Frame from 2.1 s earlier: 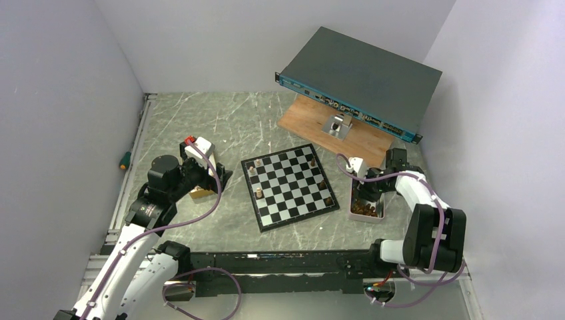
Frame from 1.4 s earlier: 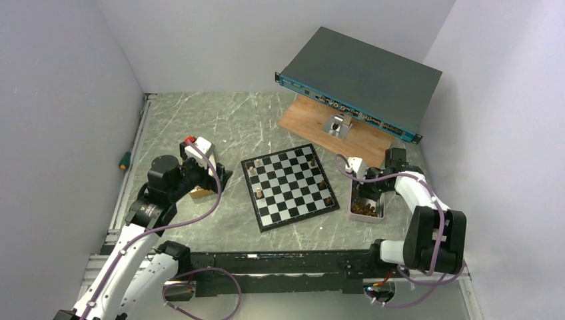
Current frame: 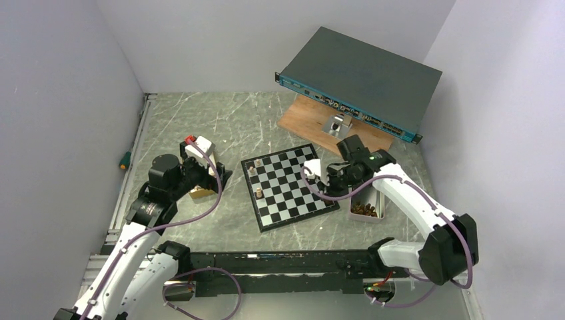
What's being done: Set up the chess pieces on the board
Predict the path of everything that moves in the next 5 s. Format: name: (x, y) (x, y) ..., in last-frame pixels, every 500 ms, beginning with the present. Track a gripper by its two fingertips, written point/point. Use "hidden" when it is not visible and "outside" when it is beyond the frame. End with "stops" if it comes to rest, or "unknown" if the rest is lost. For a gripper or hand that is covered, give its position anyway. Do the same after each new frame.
robot's right gripper: (323, 197)/(323, 196) (315, 200)/(315, 200) (318, 202)/(318, 201) (319, 202)/(319, 202) (320, 202)/(320, 202) (320, 203)/(320, 203) (320, 204)/(320, 202) (319, 208)/(319, 200) (325, 196)/(326, 188) (347, 187)/(350, 180) (358, 199)/(362, 192)

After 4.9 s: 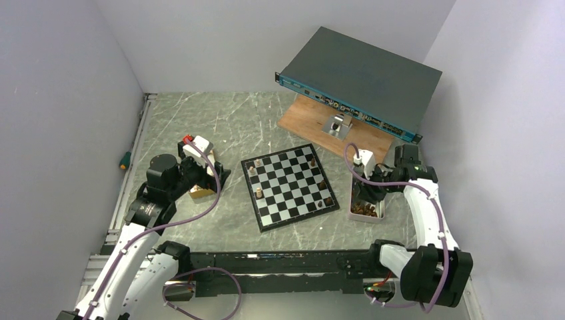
robot's right gripper: (358, 197)/(362, 190) (360, 201)/(364, 195) (360, 201)/(364, 196) (358, 201)/(361, 197) (359, 200)/(359, 200) (364, 191)/(364, 191) (347, 186)/(347, 186) (321, 195)/(321, 194) (316, 192)/(316, 192) stops

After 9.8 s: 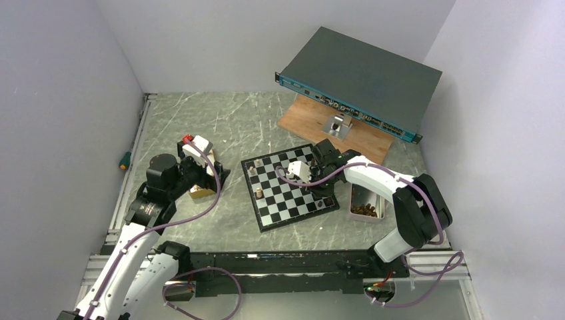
robot's left gripper: (207, 156)/(229, 170) (207, 156)/(229, 170) (206, 156)/(229, 170) (206, 156)/(229, 170) (206, 156)/(229, 170) (206, 157)/(229, 170) (207, 157)/(230, 170) (208, 160)/(231, 169) (210, 167)/(233, 171) (204, 170)/(228, 171) (201, 161)/(221, 162)
robot's right gripper: (317, 196)/(318, 194) (318, 196)/(318, 194) (317, 196)/(317, 194) (317, 196)/(318, 194) (318, 195)/(318, 193) (314, 193)/(315, 187) (308, 191)/(308, 185) (318, 186)/(318, 177) (321, 186)/(321, 176) stops

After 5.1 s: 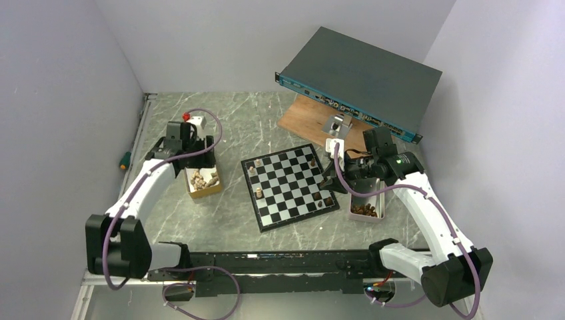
robot's left gripper: (198, 161)/(215, 162) (194, 162)/(203, 163) (194, 166)/(201, 167) (196, 168)/(202, 169) (198, 168)/(198, 168) (195, 158)/(195, 158) (203, 165)/(203, 165) (197, 166)/(205, 166) (188, 174)/(196, 174) (189, 179)/(195, 179) (189, 177)/(192, 177)

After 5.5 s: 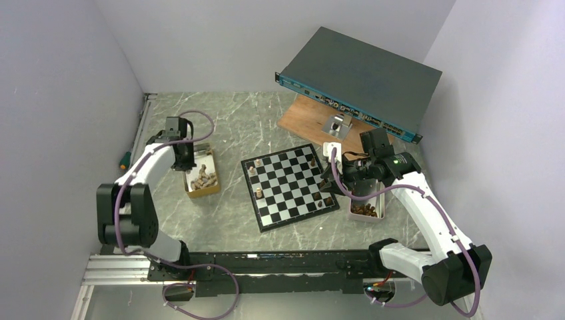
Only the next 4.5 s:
light wooden chess pawn: (190, 171) hidden hidden hidden hidden hidden hidden hidden hidden (260, 169)
robot's left gripper: (188, 170)/(188, 170) (200, 166)/(200, 166) (240, 173)/(240, 173) (261, 168)/(261, 168) (264, 166)/(264, 166) (262, 167)/(262, 167) (261, 167)/(261, 167) (260, 167)/(261, 168) (258, 167)/(262, 169) (257, 163)/(267, 166)

